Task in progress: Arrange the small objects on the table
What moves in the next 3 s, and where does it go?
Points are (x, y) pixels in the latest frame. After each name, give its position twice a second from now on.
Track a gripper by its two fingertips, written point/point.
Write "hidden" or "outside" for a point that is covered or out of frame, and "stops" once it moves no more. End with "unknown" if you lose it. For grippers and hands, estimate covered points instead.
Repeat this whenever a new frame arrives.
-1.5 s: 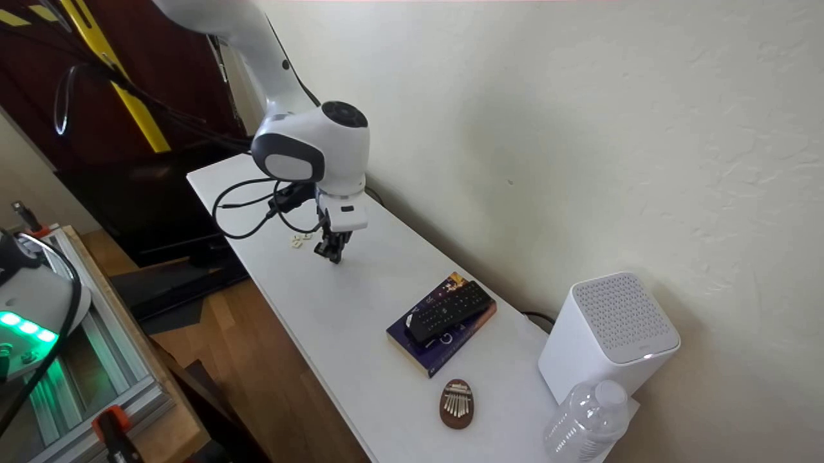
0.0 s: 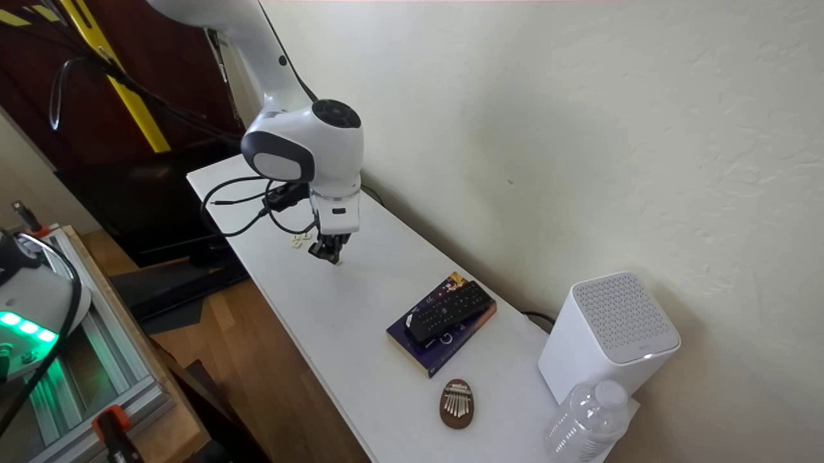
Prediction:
gripper: (333, 263)/(333, 263) (333, 258)/(333, 257) (330, 253)/(330, 253) (326, 254)/(326, 249) (328, 255)/(322, 237) (330, 250)/(311, 229) (328, 244)/(305, 225)

